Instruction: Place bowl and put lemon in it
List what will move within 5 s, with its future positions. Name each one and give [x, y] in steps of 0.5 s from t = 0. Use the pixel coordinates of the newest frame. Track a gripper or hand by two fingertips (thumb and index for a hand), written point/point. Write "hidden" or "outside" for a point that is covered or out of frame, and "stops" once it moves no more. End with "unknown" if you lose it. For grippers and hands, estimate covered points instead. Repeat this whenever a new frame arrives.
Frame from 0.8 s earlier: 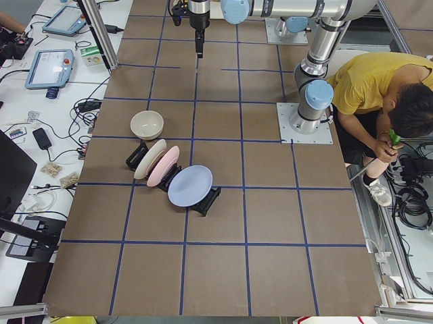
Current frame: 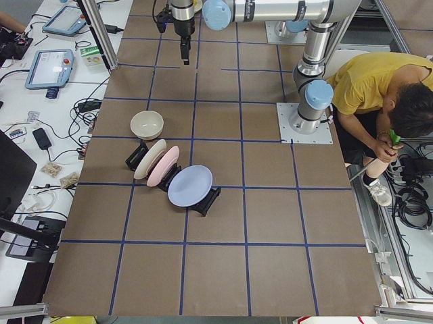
cream bowl: [147, 125] [147, 125] [147, 125] [147, 125] [147, 125] [147, 125] [147, 124] [147, 123] [155, 99] [164, 73] [175, 68]
left gripper: [186, 65]/[186, 60] [163, 93]/[165, 91] [140, 121]/[144, 122] [136, 132]/[141, 132] [139, 137]/[143, 133] [142, 141]/[144, 134] [143, 139]/[144, 134] [144, 137]/[145, 134] [153, 113]/[153, 110] [163, 85]/[163, 83] [174, 80]/[174, 77]

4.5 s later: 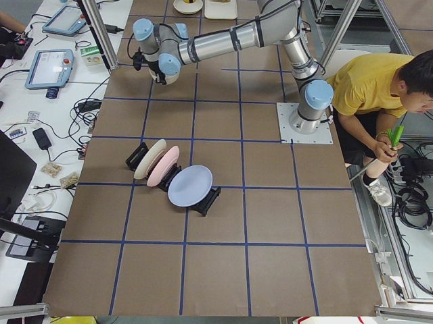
cream bowl: [164, 72] [175, 68] [186, 64] [194, 61] stops
yellow lemon: hidden hidden hidden [196, 11] [194, 25] [193, 39] [194, 50] [194, 61] stops
left gripper: [163, 84]/[163, 82] [175, 80]/[175, 77] [186, 76]/[186, 73] [194, 71]/[194, 68] [192, 66]/[192, 62] [192, 62]/[192, 58] [196, 61]/[196, 57] [200, 60]/[200, 56] [200, 59]/[200, 55] stops
right gripper: outside outside outside [197, 16]/[196, 10] [194, 30]/[194, 24] [193, 43]/[193, 37] [194, 54]/[194, 48] [194, 65]/[194, 59] outside outside outside
hand on the left: [393, 151]/[396, 155] [393, 152]/[396, 156] [393, 152]/[396, 156] [392, 153]/[396, 157] [392, 153]/[394, 158] [389, 154]/[391, 160] [383, 155]/[381, 163] [377, 156]/[372, 166] [375, 159]/[371, 169] [375, 163]/[371, 171] [371, 165]/[368, 174]
hand on the right: [391, 142]/[401, 145] [391, 142]/[401, 146] [391, 143]/[401, 146] [391, 143]/[401, 147] [391, 144]/[401, 147] [390, 144]/[400, 147] [389, 144]/[400, 148] [388, 144]/[400, 148] [383, 142]/[394, 145] [376, 138]/[387, 141] [372, 136]/[383, 138]

